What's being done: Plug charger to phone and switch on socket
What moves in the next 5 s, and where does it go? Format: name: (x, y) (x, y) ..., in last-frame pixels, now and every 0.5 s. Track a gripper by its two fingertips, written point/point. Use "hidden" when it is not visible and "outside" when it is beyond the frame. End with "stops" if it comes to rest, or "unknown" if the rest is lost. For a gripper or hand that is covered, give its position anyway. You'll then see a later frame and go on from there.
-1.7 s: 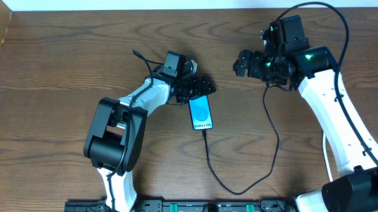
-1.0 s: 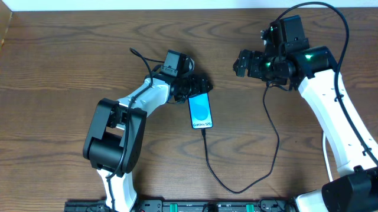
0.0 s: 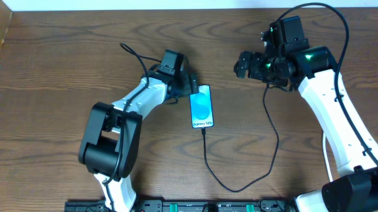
robot's left gripper: (171, 92)/(193, 87) (149, 77)/(177, 75) (143, 78)/(173, 76) stops
robot's right gripper: (236, 68)/(264, 75) (237, 70)/(265, 77) (252, 66)/(278, 73) (318, 66)/(342, 76) (320, 71)/(344, 78) (312, 73)/(334, 79) (309, 64)/(331, 68) (306, 66)/(328, 71) (302, 66)/(324, 70) (302, 68)/(325, 73) (302, 68)/(325, 73)

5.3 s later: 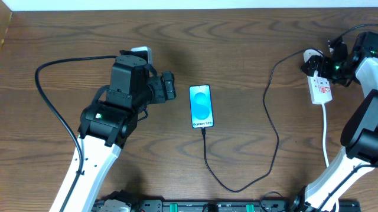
robot's left gripper: (143, 78)/(173, 76) (143, 78)/(173, 76) (143, 78)/(173, 76) (143, 78)/(173, 76) (143, 78)/(173, 76) (143, 78)/(173, 76) (131, 95)/(162, 93) (112, 106)/(141, 103) (102, 114)/(132, 112) (107, 120)/(137, 119) (107, 120)/(137, 119)
robot's right gripper: (302, 67)/(325, 73) (301, 67)/(323, 74) (301, 68)/(323, 75) (316, 79)/(343, 91) (330, 78)/(362, 92) stops

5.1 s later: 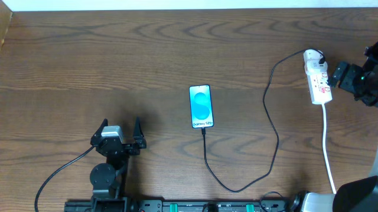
robot's right gripper: (331, 78)/(363, 92) (331, 78)/(363, 92) (337, 79)/(371, 92) (342, 53)/(377, 66) (297, 77)/(329, 81) (289, 109)/(320, 112) (290, 117)/(322, 120) stops

